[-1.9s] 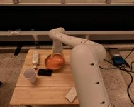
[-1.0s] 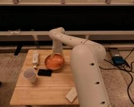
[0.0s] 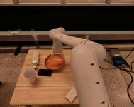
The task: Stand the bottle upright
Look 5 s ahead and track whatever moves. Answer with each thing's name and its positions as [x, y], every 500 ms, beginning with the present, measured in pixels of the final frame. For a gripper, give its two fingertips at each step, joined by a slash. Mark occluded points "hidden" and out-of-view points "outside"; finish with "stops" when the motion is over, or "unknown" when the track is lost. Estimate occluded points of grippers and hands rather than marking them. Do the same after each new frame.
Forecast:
robot's right gripper: [63, 59]/[51, 59] [63, 59]/[51, 59] [59, 57]/[47, 57] [48, 57]/[34, 58] [42, 61]/[28, 63] [38, 64]/[25, 67] [37, 66]/[24, 69] [38, 66]/[26, 70] [39, 66]/[28, 69] [37, 67]/[34, 67] [37, 65]/[36, 65]

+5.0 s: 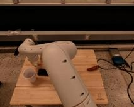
clear plastic bottle with white cap: [36, 58] [40, 54] [48, 51] [59, 51] [67, 51] [70, 53] [70, 57] [72, 60] [75, 61] [76, 61] [77, 62]
robot's right gripper: [37, 65]/[36, 65] [38, 61]/[37, 61] [48, 56]/[47, 56] [58, 56]/[57, 56] [65, 56]/[64, 56] [68, 57]/[67, 56] [66, 61]/[65, 60] [68, 63]/[67, 62] [70, 63]/[69, 62] stops

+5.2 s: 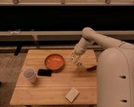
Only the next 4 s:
clear plastic bottle with white cap: [78, 63] [78, 63] [78, 62] [79, 62] [79, 62] [83, 61] [80, 61] stops
robot's right gripper: [71, 62]/[70, 61] [73, 59]/[72, 58] [74, 58]/[74, 57] [75, 60]/[73, 55] [76, 63]/[73, 52] [84, 63]/[81, 52] stops

